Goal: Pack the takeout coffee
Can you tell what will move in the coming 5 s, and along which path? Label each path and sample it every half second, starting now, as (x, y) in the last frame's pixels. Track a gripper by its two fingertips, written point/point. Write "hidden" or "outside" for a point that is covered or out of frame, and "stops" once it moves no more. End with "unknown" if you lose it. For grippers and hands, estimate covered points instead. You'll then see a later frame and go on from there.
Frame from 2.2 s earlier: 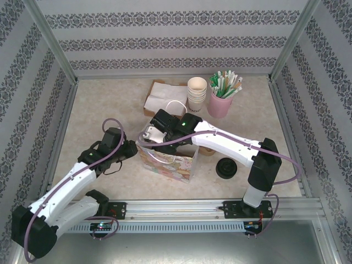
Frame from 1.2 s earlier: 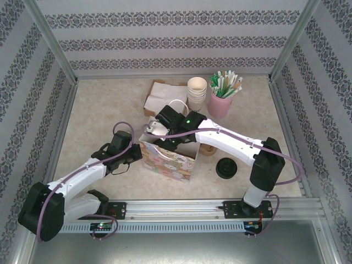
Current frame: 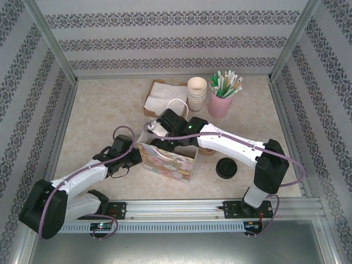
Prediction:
patterned paper bag: (169, 151) (170, 152) (171, 154) (176, 157) (177, 157) stops
coffee cup with black lid: (160, 150) (160, 148) (161, 151) (166, 155) stops
robot's left gripper: (139, 158)/(143, 156) (139, 159)/(143, 157) (139, 159)/(143, 157) (139, 159)/(144, 157) (139, 159)/(144, 157) (137, 156)/(144, 153) (136, 151)/(143, 148) (135, 151)/(143, 148) (135, 147)/(143, 145) stops
robot's right gripper: (156, 152)/(164, 142) (156, 151)/(164, 142) (158, 153)/(166, 144) (163, 158)/(170, 147) (164, 160)/(169, 149) (165, 161)/(171, 148) (167, 162)/(175, 146) (166, 158)/(174, 142) (172, 157)/(178, 145) (176, 159)/(182, 147) (179, 159)/(184, 148)

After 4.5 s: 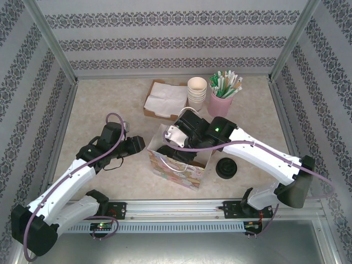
brown wrapped straw: (224, 92) (224, 92) (224, 92) (224, 92) (224, 92) (224, 92) (224, 92) (224, 92) (224, 92) (225, 89) (222, 99)
robot's left gripper: (135, 146)/(143, 143) (135, 146)/(143, 143) (135, 145)/(143, 142) (135, 142)/(144, 140) (129, 138)/(139, 136) (128, 139)/(138, 137) (130, 137)/(140, 135) stops
robot's right gripper: (176, 159)/(182, 147) (179, 159)/(184, 148) (180, 159)/(186, 148) (182, 150)/(189, 136) (199, 101)/(212, 93) (225, 84)/(230, 83) (228, 76)/(233, 76) (226, 77)/(230, 76) (226, 78)/(228, 78) (231, 74)/(231, 74) (237, 67)/(237, 67)

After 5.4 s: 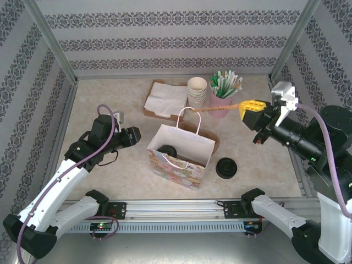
brown wrapped straw: (219, 108) (207, 132) (198, 152) stops
robot's left gripper: (130, 135)/(139, 133) (128, 135)/(137, 133) (133, 130)/(142, 128) (144, 109)/(152, 108) (155, 99)/(162, 98) (151, 98)/(160, 98) (154, 102)/(162, 103) (158, 102)/(158, 102) (155, 99)/(162, 100) (156, 100)/(162, 100) (159, 98)/(160, 98)
robot's right gripper: (239, 104)/(240, 104) (221, 132)/(221, 131) (210, 131)/(216, 125) (220, 104)/(230, 101) (222, 98)/(232, 97) (224, 99)/(235, 98) (224, 100)/(235, 99) (223, 101)/(234, 100) (223, 102)/(234, 100) stops

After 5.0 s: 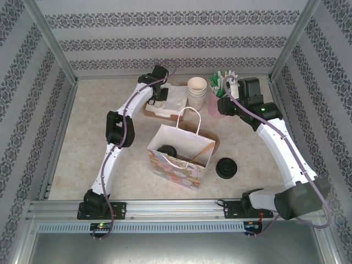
white napkin: (168, 97) (168, 81) (165, 81) (161, 84) (167, 96) (171, 104) (173, 107) (174, 108) (175, 109) (182, 123) (186, 141)
robot's left gripper: (159, 98)/(160, 98) (159, 81)/(159, 81) (154, 72)/(155, 72) (147, 82)/(147, 82) (155, 96)/(155, 96) (171, 107)/(171, 107) (176, 109)/(176, 109) (175, 110)/(175, 110) (167, 108)/(173, 111) (135, 108)/(148, 110) (129, 124)/(143, 125)
robot's right gripper: (221, 104)/(232, 102) (221, 101)/(233, 99) (197, 100)/(208, 89) (176, 104)/(188, 88) (171, 109)/(182, 89) (171, 117)/(182, 93) (171, 119)/(179, 100) (173, 118)/(177, 108) (176, 116)/(178, 112) (188, 127)/(189, 126) (191, 141)/(192, 140)

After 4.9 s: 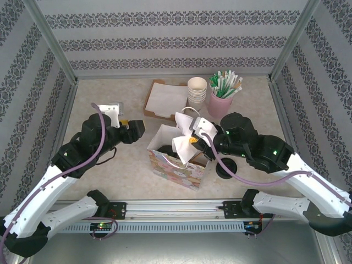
white napkin: (186, 140) (186, 148) stops
robot's left gripper: (129, 122)/(143, 122) (129, 127)/(143, 126) (129, 128)/(144, 128) (129, 128)/(143, 128) (126, 128)/(142, 128) (109, 119)/(132, 119) (88, 122)/(111, 115) (90, 132)/(110, 126) (96, 129)/(115, 125) (97, 124)/(117, 122) (100, 124)/(119, 123)
robot's right gripper: (191, 139)/(191, 138) (190, 147)/(191, 146) (189, 151)/(190, 151) (190, 153)/(193, 146) (194, 149)/(199, 136) (209, 125)/(232, 108) (247, 111)/(270, 116) (235, 123)/(255, 126) (230, 123)/(249, 124) (231, 120)/(250, 121) (231, 119)/(251, 121)

